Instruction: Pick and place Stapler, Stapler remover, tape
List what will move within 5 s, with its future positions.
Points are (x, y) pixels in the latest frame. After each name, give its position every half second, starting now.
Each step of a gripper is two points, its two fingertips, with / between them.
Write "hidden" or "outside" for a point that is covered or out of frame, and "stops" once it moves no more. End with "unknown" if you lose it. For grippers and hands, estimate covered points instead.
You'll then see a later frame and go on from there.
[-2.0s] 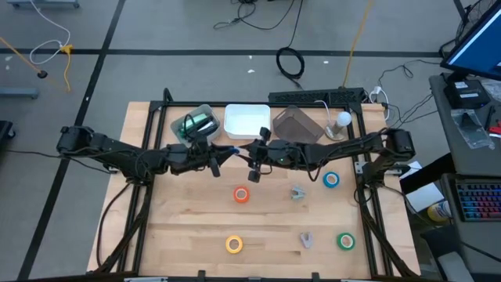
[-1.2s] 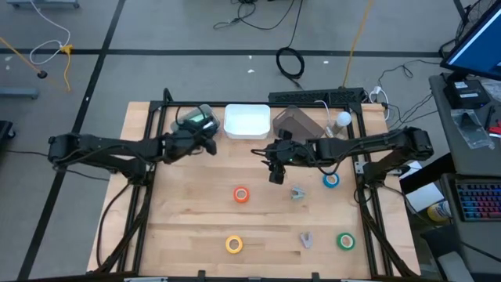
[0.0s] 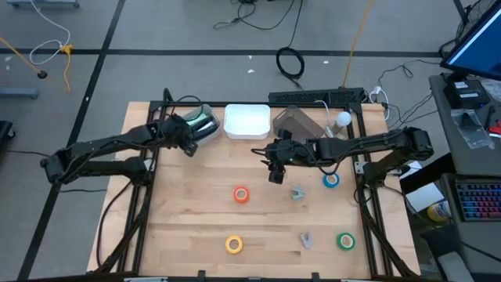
robot's left gripper: (188, 137)/(191, 139) (190, 142)/(192, 145) (194, 139)/(197, 142) (192, 133)/(200, 140) (211, 127)/(216, 133) (221, 143)/(225, 152) (229, 147)/(231, 158) (233, 145)/(234, 156) stops
robot's right gripper: (262, 160)/(264, 150) (262, 160)/(264, 150) (262, 160)/(264, 150) (262, 160)/(264, 150) (272, 163)/(274, 153) (302, 165)/(303, 157) (325, 176)/(326, 168) (329, 185)/(331, 178) (332, 190)/(333, 183) (332, 188)/(334, 181) (335, 192)/(335, 190)

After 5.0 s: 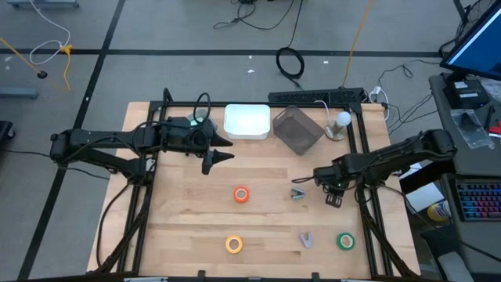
blue tape roll: hidden hidden (290, 175) (286, 165) (284, 165) (283, 164) (282, 164) (278, 165) (278, 164) (274, 164) (263, 147)
robot's left gripper: (233, 144)/(234, 155) (233, 144)/(234, 155) (239, 145)/(241, 156) (259, 147)/(259, 158) (270, 151)/(270, 161) (276, 154)/(276, 164) (276, 152)/(276, 162) (275, 152)/(276, 162) (275, 158)/(275, 160) (273, 161)/(273, 162) (262, 161)/(262, 162)
robot's right gripper: (335, 193)/(335, 192) (302, 197)/(303, 196) (287, 175)/(287, 174) (285, 170)/(284, 170) (283, 171)/(282, 170) (283, 170)/(282, 169) (282, 168)/(281, 167) (277, 169)/(276, 168) (277, 168)/(276, 167) (279, 177)/(275, 174) (280, 188)/(278, 185)

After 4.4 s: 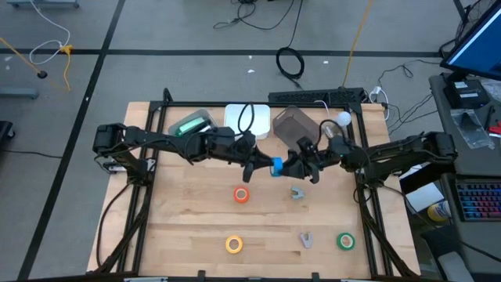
blue tape roll: (276, 167) (265, 150) (254, 134) (243, 118) (240, 113) (250, 118) (252, 115) (248, 119) (236, 123) stops
robot's left gripper: (274, 160)/(274, 161) (266, 164)/(266, 165) (249, 140)/(250, 141) (238, 113)/(239, 114) (235, 109)/(236, 109) (244, 114)/(245, 115) (247, 111)/(248, 112) (248, 115)/(249, 116) (231, 118)/(232, 119) (230, 119)/(231, 121) (231, 121)/(232, 123)
robot's right gripper: (278, 174)/(275, 172) (279, 185)/(277, 182) (290, 195)/(290, 192) (308, 189)/(310, 186) (311, 163)/(313, 158) (316, 151)/(319, 145) (322, 148)/(325, 142) stops

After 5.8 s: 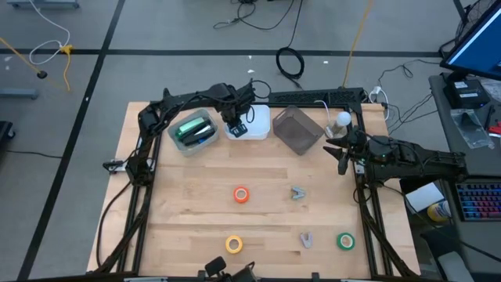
orange tape roll: (241, 194) (241, 194) (241, 194) (241, 194) (241, 194) (241, 194) (241, 194) (243, 180) (257, 134) (251, 112) (251, 121)
robot's left gripper: (231, 124)/(233, 126) (230, 118)/(234, 124) (237, 126)/(239, 133) (242, 164)/(243, 172) (238, 179)/(239, 186) (239, 185)/(239, 192) (237, 189)/(237, 191) (242, 179)/(242, 180) (255, 117)/(256, 119) (250, 104)/(250, 106) (251, 114)/(252, 116)

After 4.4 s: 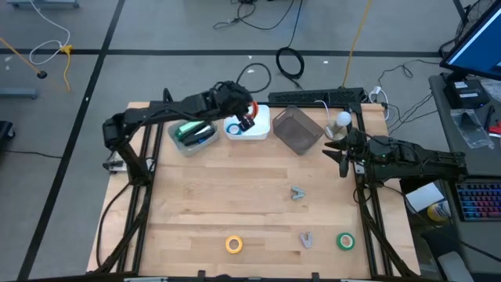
orange tape roll: (250, 110) (251, 119) (251, 128) stops
robot's left gripper: (248, 102)/(249, 103) (251, 113)/(252, 114) (251, 120)/(252, 121) (250, 123)/(251, 125) (251, 123)/(252, 126) (251, 123)/(252, 127) (248, 116)/(252, 124) (243, 119)/(248, 129) (238, 176)/(238, 188) (239, 211)/(239, 224) (233, 222)/(235, 234)

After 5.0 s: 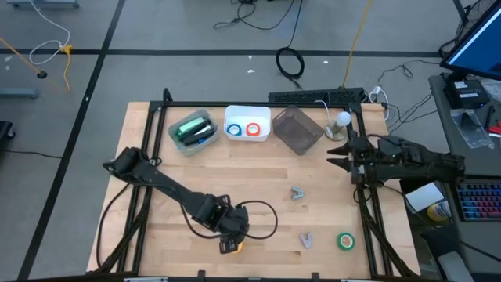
yellow tape roll: (234, 244) (234, 244) (234, 244) (234, 244) (234, 244) (236, 239) (250, 189) (253, 114) (243, 114) (245, 118) (246, 122)
robot's left gripper: (233, 222)/(235, 234) (234, 214)/(238, 225) (229, 221)/(233, 232) (228, 230)/(233, 240) (227, 232)/(231, 243) (231, 233)/(231, 234) (245, 180)/(245, 181) (250, 109)/(251, 111) (242, 108)/(243, 109) (243, 114)/(243, 116) (243, 116)/(243, 118)
robot's right gripper: (327, 159)/(327, 153) (317, 166)/(317, 160) stops

